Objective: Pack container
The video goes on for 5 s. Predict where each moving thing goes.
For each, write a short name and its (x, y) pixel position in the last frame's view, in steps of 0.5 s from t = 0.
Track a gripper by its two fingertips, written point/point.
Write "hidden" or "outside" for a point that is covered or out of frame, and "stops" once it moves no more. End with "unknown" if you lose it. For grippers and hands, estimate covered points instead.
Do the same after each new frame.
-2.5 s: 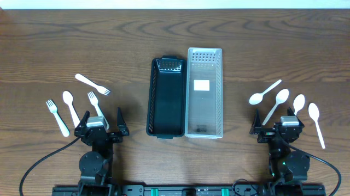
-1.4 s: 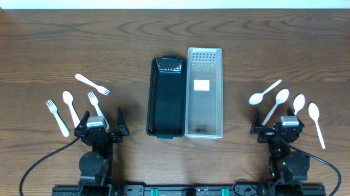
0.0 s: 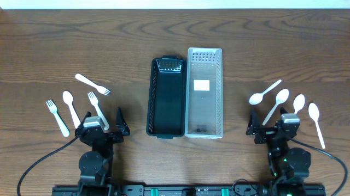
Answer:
white plastic spoon: (265, 92) (265, 92) (265, 92) (265, 92) (265, 92) (264, 91) (262, 88) (246, 88) (219, 88) (203, 92) (205, 93)
robot's left gripper: (90, 113)/(118, 108) (82, 107)/(114, 102) (86, 102)/(118, 99) stops
robot's right gripper: (253, 108)/(281, 107) (258, 81)/(288, 82) (257, 64)/(283, 74) (251, 83)/(272, 98) (250, 90)/(266, 101) (253, 89)/(262, 95) (258, 87)/(261, 89) (255, 86)/(255, 86) (212, 63)/(212, 63) (199, 90)/(206, 91) (234, 44)/(255, 49)

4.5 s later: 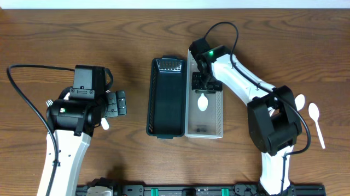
white plastic spoon: (276, 107) hidden (276, 107) (276, 107) (276, 107) (266, 93) (217, 68) (200, 100) stops
robot's right gripper: (199, 90)/(206, 91) (234, 44)/(255, 49) (285, 69)/(309, 86) (267, 98)/(287, 111) (273, 105)/(277, 108) (265, 85)/(265, 85) (213, 69)/(213, 69) (196, 95)/(204, 95) (254, 47)/(276, 54) (303, 81)/(329, 96) (284, 101)/(306, 113)

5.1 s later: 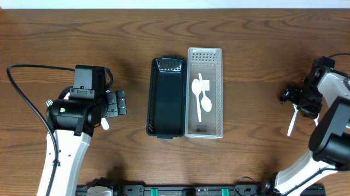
white plastic spoon: (296, 114) (279, 90) (263, 65) (236, 70) (203, 95) (197, 100) stops
robot's right gripper: (282, 103)/(303, 115) (289, 107)/(291, 108) (274, 79)/(274, 79) (211, 67)/(211, 67) (196, 93)/(203, 93) (245, 51)/(264, 52) (305, 95)/(331, 106) (318, 106)/(344, 125) (312, 113)/(337, 128) (311, 113)/(336, 124) (303, 121)/(325, 131)

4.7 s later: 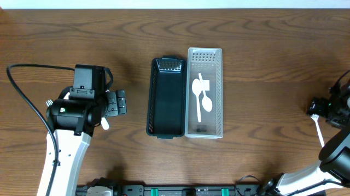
white plastic spoon: (317, 125) (314, 124) (308, 117) (282, 80) (225, 64) (198, 99) (195, 100) stops
robot's left gripper: (87, 102)/(118, 99) (87, 102)/(118, 99) (87, 102)/(118, 99) (87, 102)/(118, 99) (87, 102)/(118, 99) (87, 102)/(118, 100) (78, 94)/(110, 86) (68, 79)/(90, 60) (85, 89)/(103, 72) (86, 92)/(103, 75) (85, 92)/(101, 75)
robot's right gripper: (308, 115)/(333, 125) (307, 121)/(320, 128) (307, 119)/(310, 120) (287, 60)/(288, 60) (216, 66)/(216, 66) (197, 89)/(205, 89) (213, 59)/(230, 59) (264, 66)/(288, 71) (268, 67)/(293, 72) stops

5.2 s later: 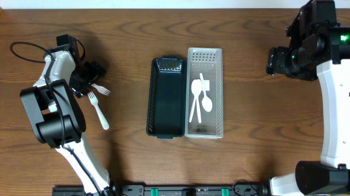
white plastic fork: (92, 84) (92, 84) (92, 84) (129, 87) (166, 90) (164, 100) (158, 103) stops
robot's left gripper: (85, 93)/(102, 77) (92, 88)/(97, 83) (94, 86)/(95, 85) (118, 70)/(119, 70) (167, 89)/(168, 89) (161, 101)/(166, 102) (125, 83)/(148, 85) (75, 99)/(97, 89) (90, 114)/(109, 105) (96, 111)/(106, 106) (100, 108)/(101, 108)

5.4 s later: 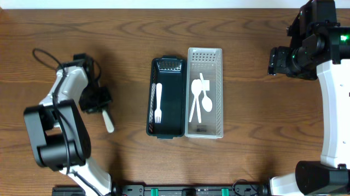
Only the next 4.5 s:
white plastic fork: (104, 113) (128, 110) (152, 107) (168, 105) stops
white plastic spoon: hidden hidden hidden (72, 110) (72, 110) (72, 110) (72, 110) (73, 110) (77, 111) (117, 81)
robot's left gripper: (104, 109)/(105, 108) (153, 80)/(155, 81) (164, 97)/(166, 97) (155, 85)/(170, 89) (62, 72)/(90, 66) (45, 101)/(66, 89) (62, 111)/(80, 100) (69, 111)/(82, 104) (76, 109)/(77, 108) (114, 69)/(116, 69)

